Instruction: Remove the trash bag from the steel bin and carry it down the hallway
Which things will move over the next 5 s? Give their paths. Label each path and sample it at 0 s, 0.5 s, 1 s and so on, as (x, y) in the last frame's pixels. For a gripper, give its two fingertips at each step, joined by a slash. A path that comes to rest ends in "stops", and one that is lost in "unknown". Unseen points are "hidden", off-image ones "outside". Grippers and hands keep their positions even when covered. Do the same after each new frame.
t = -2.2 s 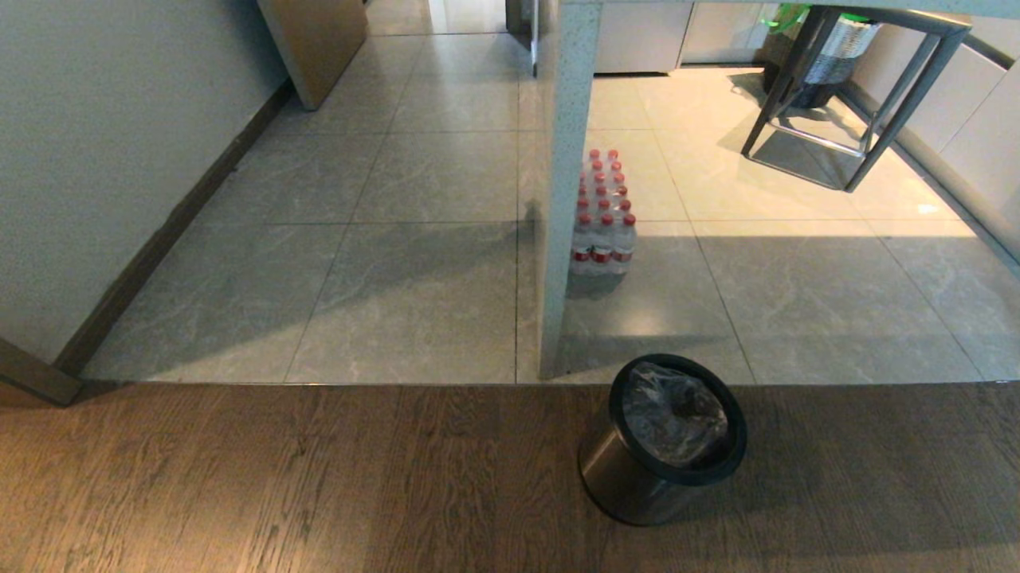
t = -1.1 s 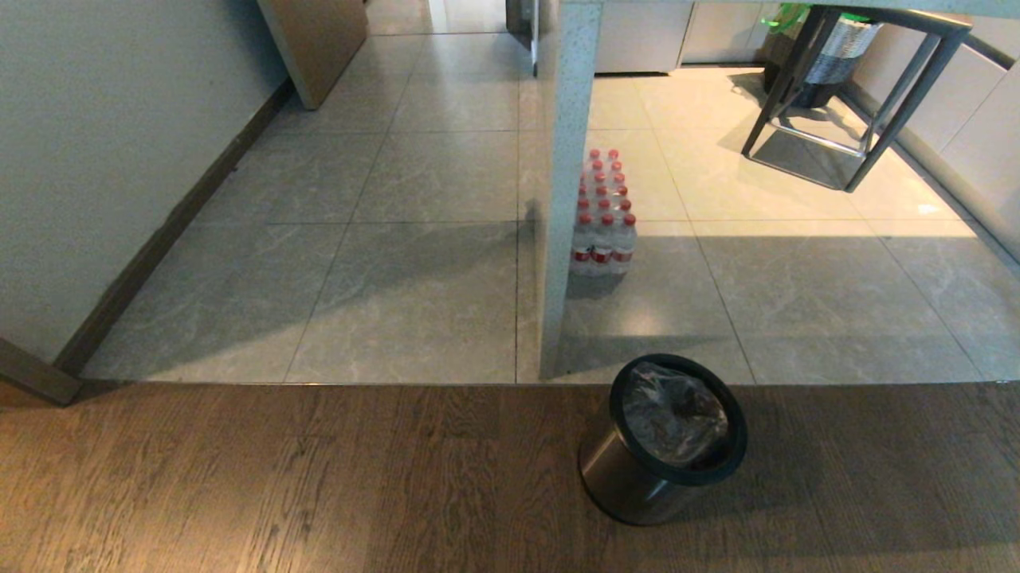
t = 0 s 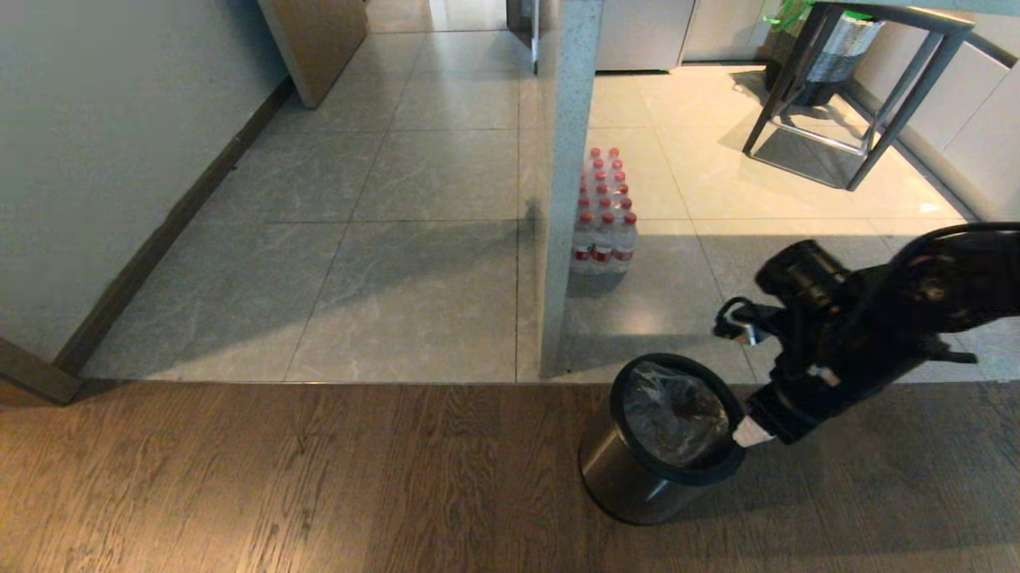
robot's right gripper: (740, 440)/(786, 404) (671, 434)/(718, 391) (620, 433)/(655, 406) (626, 436)/(632, 431) (622, 426)/(629, 421) (607, 433)/(634, 412) (597, 448)/(636, 418) (596, 447)/(628, 423) (609, 434)/(619, 427) (620, 431)/(629, 423) (631, 425)/(641, 417)

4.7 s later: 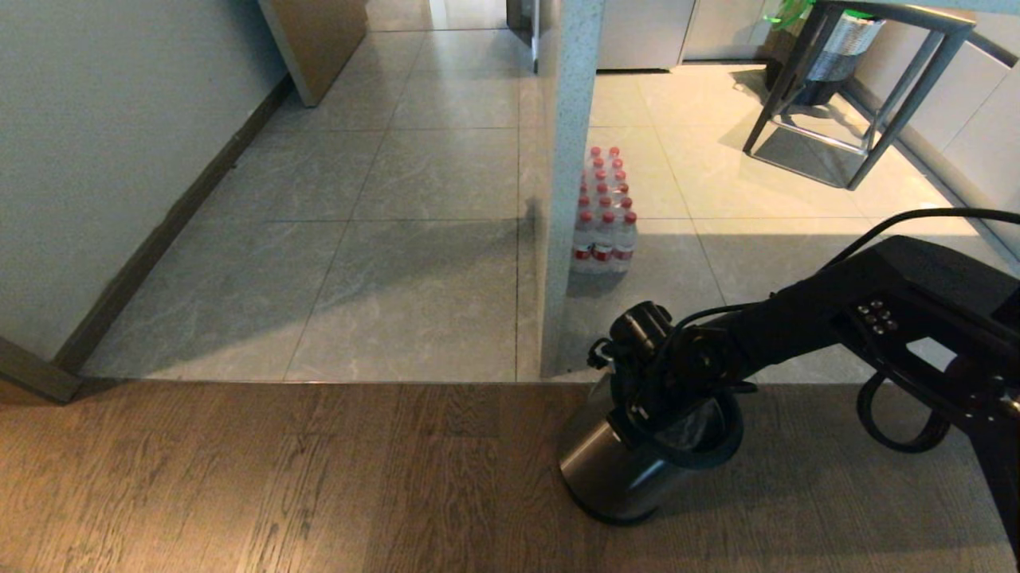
steel bin sleeve with black rim: (649, 433) (659, 418) (671, 404) (704, 387) (776, 336) (829, 370) (883, 404) (930, 433) (901, 400) (883, 413) (881, 418)
robot's right gripper: (624, 430)/(633, 422) (635, 416)/(644, 408) (646, 385)/(656, 377) (684, 367)/(696, 358) (759, 321)/(772, 312) (865, 267)/(882, 261) (976, 298)/(998, 298) (918, 350)/(936, 353) (861, 342)/(875, 344) (840, 364)/(853, 366) (837, 352)/(879, 357)

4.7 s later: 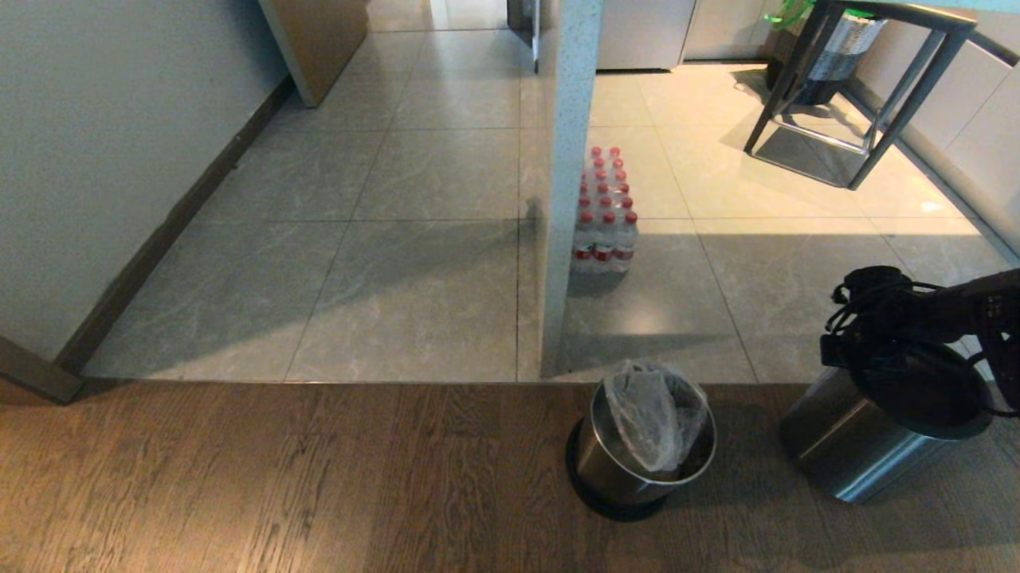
robot's right gripper: (839, 362)/(858, 364) (841, 340)/(892, 347) (835, 332)/(837, 332) (764, 349)/(781, 348) (700, 379)/(745, 370) (654, 399)/(708, 378) (620, 416)/(675, 390) (605, 411)/(660, 385) (600, 414)/(653, 388) (603, 408)/(656, 382) (621, 401)/(677, 373)

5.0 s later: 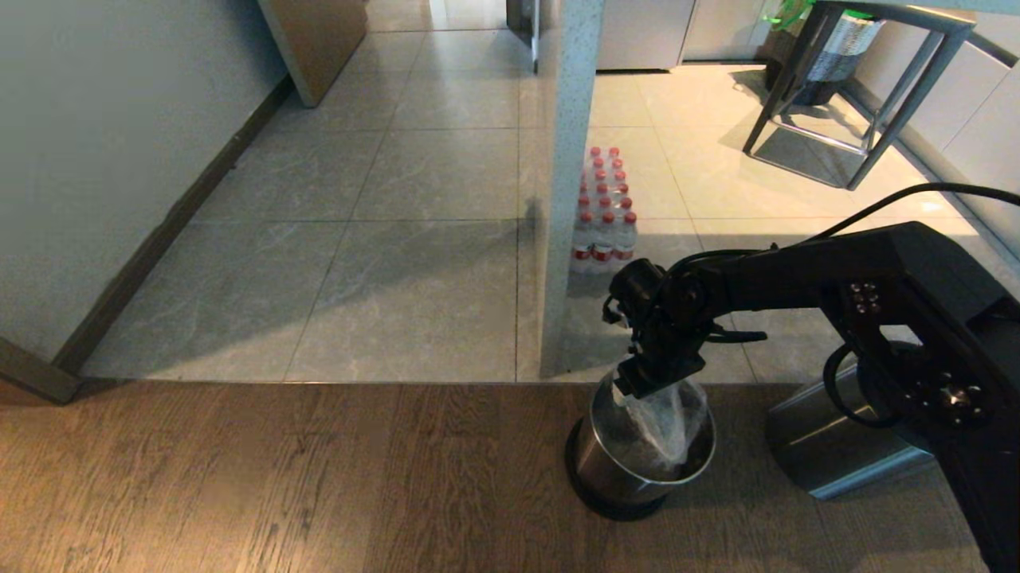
translucent plastic trash bag: (661, 414) (661, 414) (661, 414) (660, 415) (659, 417) (659, 420) (659, 416) (662, 409) (693, 382) (806, 345) (842, 394)
robot's right gripper: (621, 401)/(677, 373) (632, 400)/(688, 369) (619, 395)/(673, 366) (614, 397)/(666, 368) (611, 396)/(664, 371) (625, 390)/(652, 377) (640, 382)/(641, 381) (657, 354)/(659, 353) (716, 305)/(717, 305) (879, 237)/(882, 237) outside

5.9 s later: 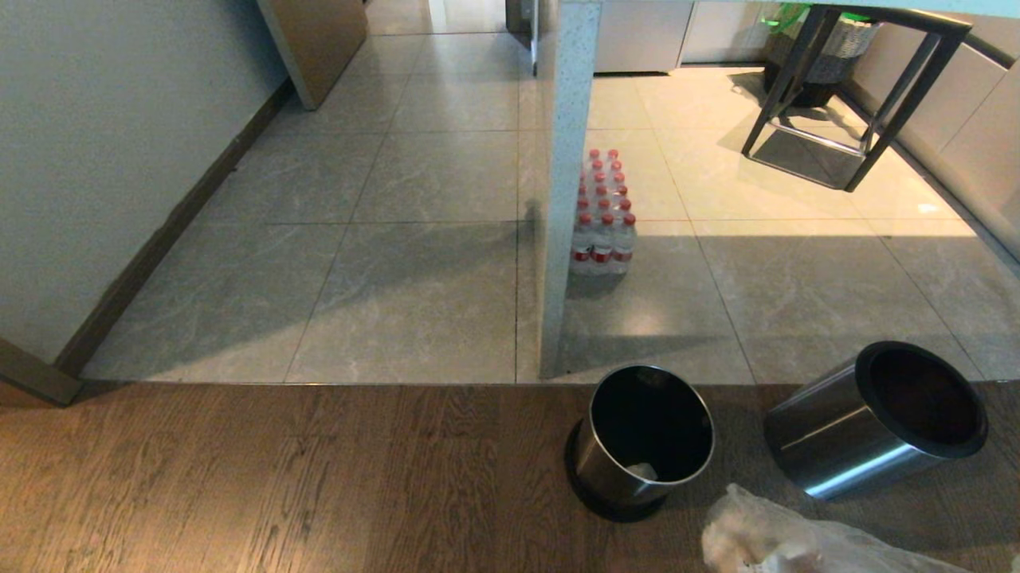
steel bin sleeve with black rim: (877, 420) (877, 420) (877, 420) (871, 427) (865, 435) (855, 455) (846, 476) (843, 485) (849, 485) (873, 484) (916, 483)
translucent plastic trash bag: (813, 565) (861, 569) (845, 555) (851, 559) (857, 562) (859, 571) (885, 571) (879, 571) (891, 571) (892, 571) (867, 571)

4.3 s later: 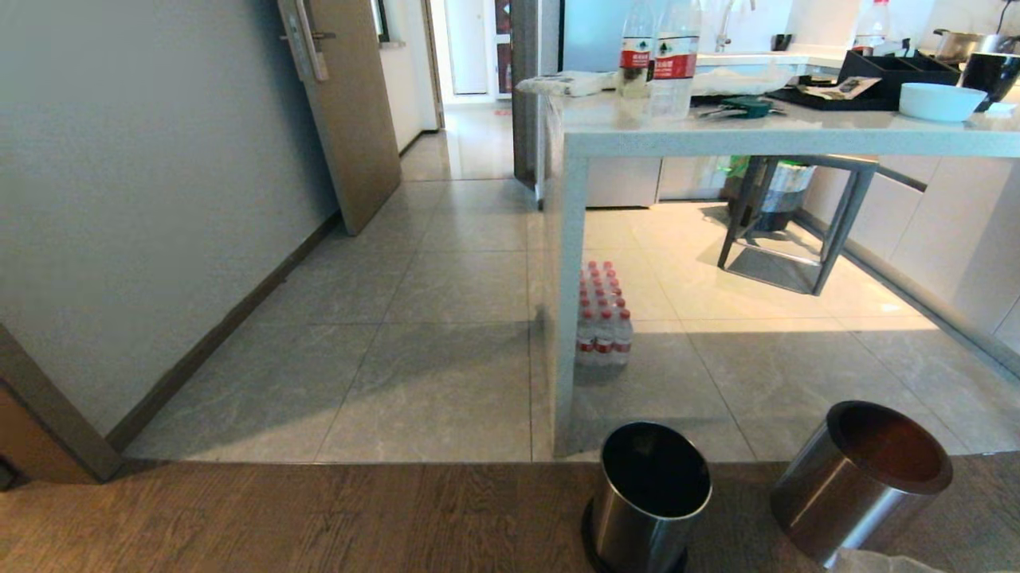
steel bin sleeve with black rim: (859, 484) (902, 483) (944, 482) (980, 482) (1004, 480) (1018, 481) (1018, 504) (1018, 545) (1018, 565) stops
translucent plastic trash bag: (900, 571) (876, 571) (873, 571) (891, 571) (880, 571) (881, 571) (875, 571) (876, 571) (902, 571) (856, 571) (912, 571)

